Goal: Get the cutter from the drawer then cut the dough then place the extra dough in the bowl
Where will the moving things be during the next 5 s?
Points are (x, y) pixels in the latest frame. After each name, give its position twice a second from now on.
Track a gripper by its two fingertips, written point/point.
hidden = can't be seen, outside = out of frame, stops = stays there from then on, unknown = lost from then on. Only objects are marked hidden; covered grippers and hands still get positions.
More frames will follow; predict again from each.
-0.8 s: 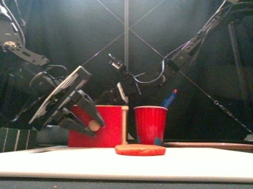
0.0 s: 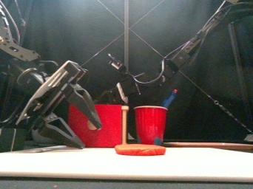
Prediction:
round metal dough cutter: hidden hidden hidden hidden hidden hidden hidden hidden hidden (109, 97) (134, 84)
robot's left gripper: (79, 140)/(100, 117) (70, 118)/(85, 92) (71, 74)/(71, 47) (76, 61)/(73, 42) (76, 60)/(73, 44) (76, 60)/(73, 45) (75, 62)/(72, 46) (74, 65)/(71, 50) (73, 67)/(72, 52) (72, 71)/(72, 57) (73, 71)/(74, 57)
robot's right gripper: (93, 108)/(93, 108) (93, 108)/(93, 108) (92, 91)/(92, 91) (101, 83)/(101, 83) (102, 93)/(106, 98) (97, 102)/(101, 106) (99, 108)/(103, 111) (98, 110)/(101, 112) (98, 98)/(100, 100) (110, 68)/(110, 71) (175, 72)/(169, 76)

